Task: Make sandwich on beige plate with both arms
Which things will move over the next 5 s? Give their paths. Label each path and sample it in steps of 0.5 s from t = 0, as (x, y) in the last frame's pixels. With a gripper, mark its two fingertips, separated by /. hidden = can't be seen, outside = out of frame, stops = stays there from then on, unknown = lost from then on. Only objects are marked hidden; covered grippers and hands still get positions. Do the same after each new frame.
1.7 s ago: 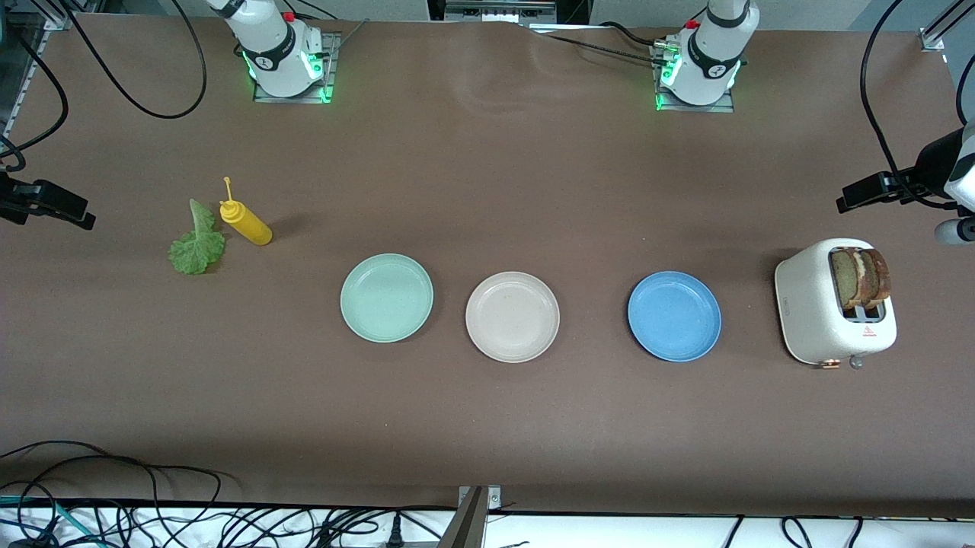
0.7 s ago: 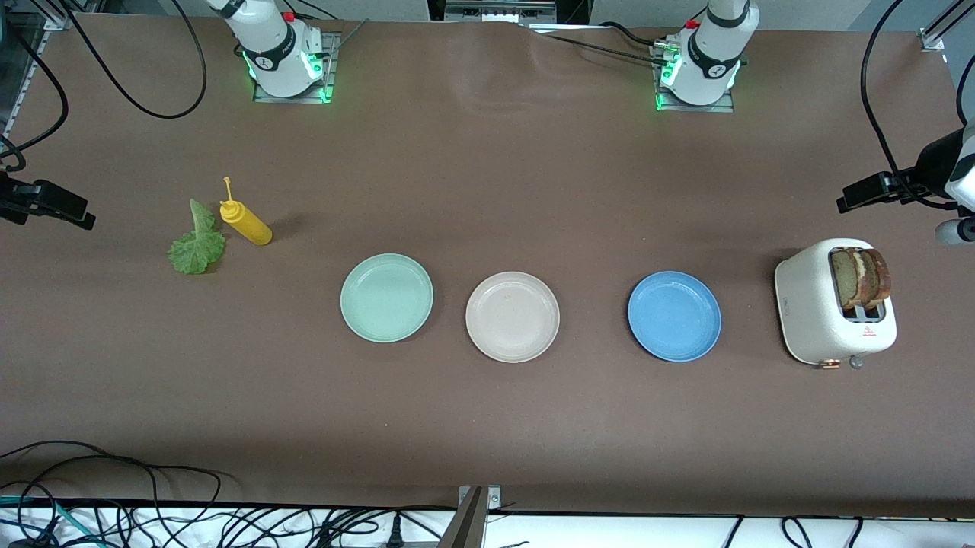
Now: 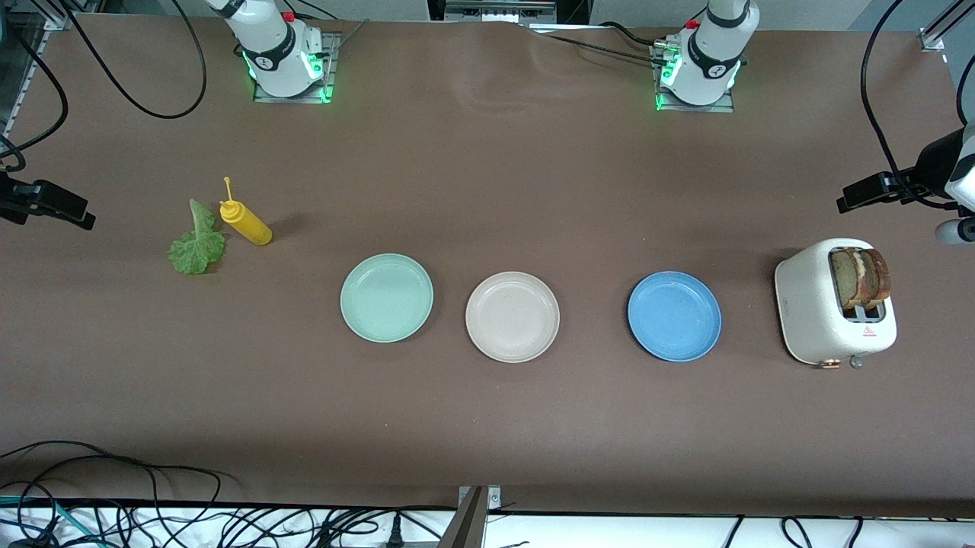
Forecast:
robot's left gripper: (841, 206)/(898, 198) (840, 206)/(901, 198) (843, 206)/(904, 198) (840, 210)/(901, 202) (841, 222)/(898, 212) (852, 244)/(906, 232) (835, 275)/(886, 264) (836, 286)/(886, 278) (828, 285)/(874, 277) (828, 281)/(860, 275) (848, 270)/(854, 269)

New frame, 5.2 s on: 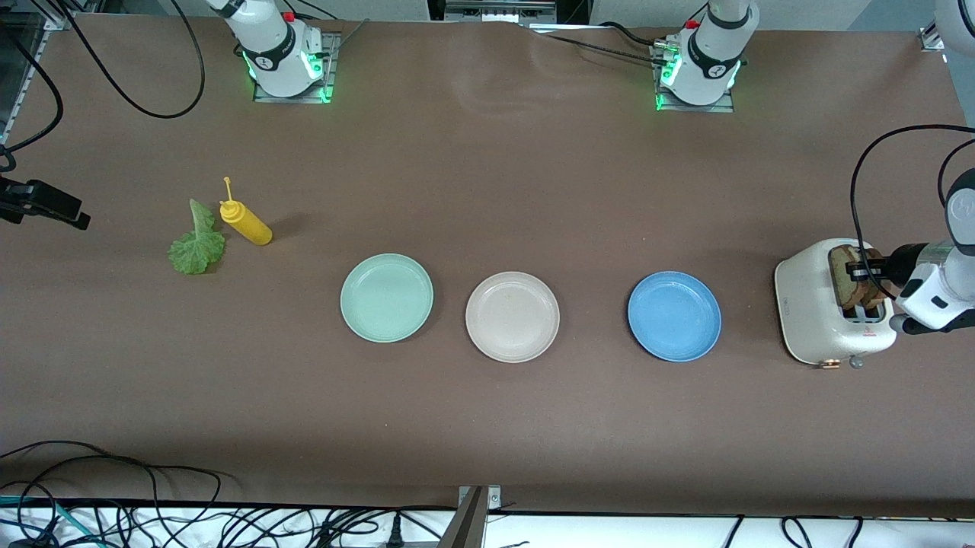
slice of bread: (846, 279) (861, 262) (877, 247) (872, 242) (810, 255) (723, 269) (637, 279) (552, 289) (526, 292) (515, 293) (503, 295)
robot's left gripper: (850, 267)/(856, 266) (870, 252)/(876, 251) (900, 228)/(904, 227) (897, 225)/(902, 224) (836, 238)/(840, 238) (733, 255)/(736, 255) (630, 269)/(633, 269) (552, 276)/(554, 276) (513, 273)/(516, 274) (509, 278)/(512, 279) (515, 283)/(517, 283)

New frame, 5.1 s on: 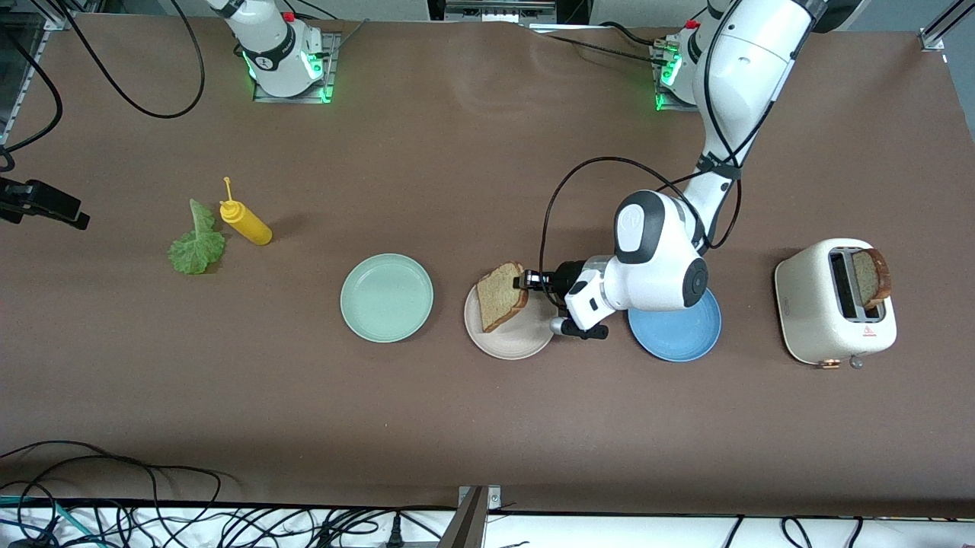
robot's left gripper: (515, 283)/(517, 283) (517, 284)/(519, 285) (516, 290)/(531, 292) (524, 301)/(554, 303) (539, 317)/(570, 319) (683, 334)/(723, 339) (763, 249)/(817, 260) (833, 173)/(896, 180) (842, 160)/(906, 166) stops

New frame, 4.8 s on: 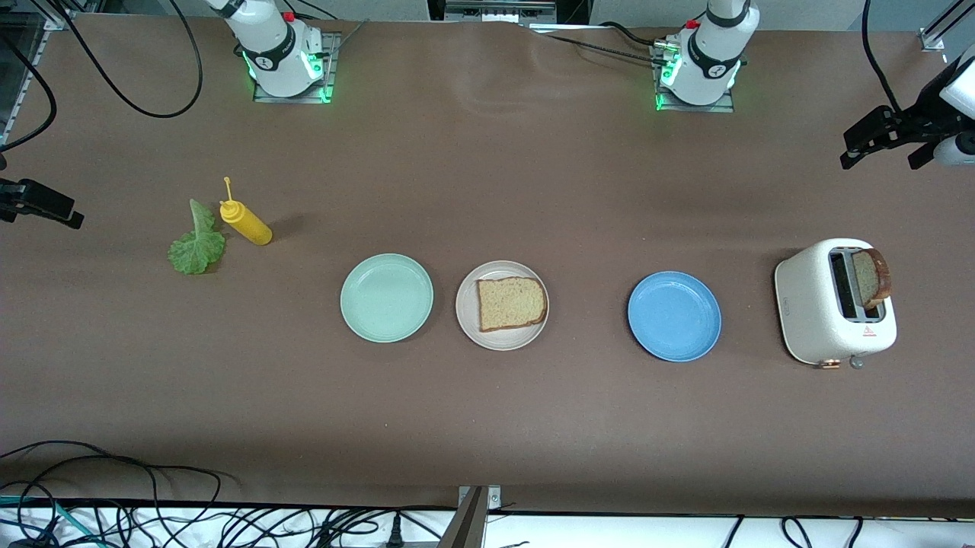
robot's right gripper: (17, 216)/(77, 223) (17, 216)/(77, 223) (17, 216)/(77, 223) (17, 216)/(77, 223) (17, 216)/(77, 223) (17, 216)/(77, 223) (19, 217)/(79, 223) (50, 223)/(104, 226) (102, 241)/(150, 245) (138, 241)/(183, 246) (152, 223)/(193, 227)

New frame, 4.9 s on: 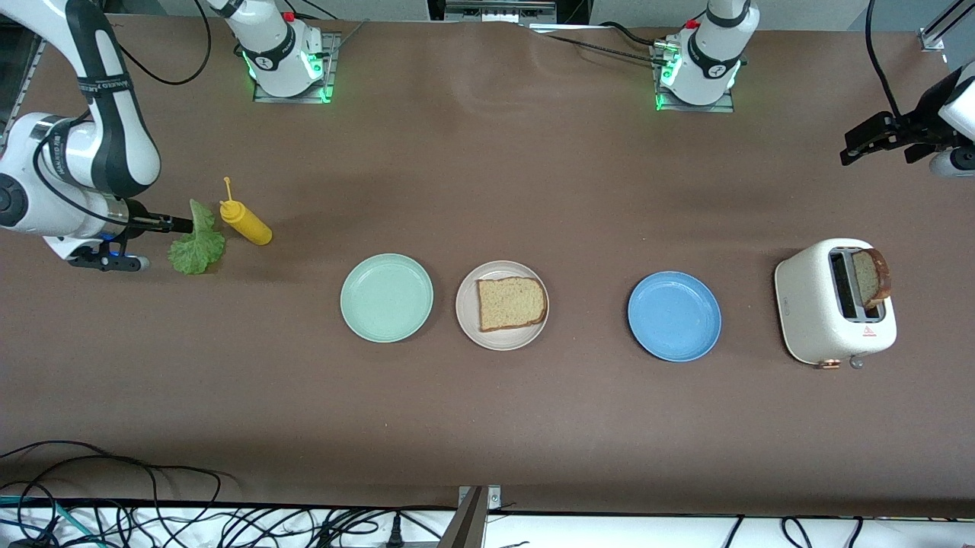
green lettuce leaf: (197, 242) (197, 242) (197, 242) (189, 246) (157, 247) (167, 258) (301, 276) (436, 292) (492, 304) (508, 310) (510, 311)
robot's left gripper: (845, 159)/(905, 157) (850, 159)/(910, 156) (854, 163)/(915, 160) (853, 166)/(913, 163) (854, 166)/(915, 163) (857, 167)/(917, 164) stops
robot's right gripper: (146, 224)/(188, 228) (170, 223)/(209, 226) (181, 224)/(209, 226) (192, 226)/(196, 226) (157, 225)/(160, 225) (150, 228)/(153, 228) (291, 246)/(293, 245) (426, 268)/(428, 267) (486, 292)/(487, 291) (491, 295)/(493, 293) (490, 300)/(502, 287)

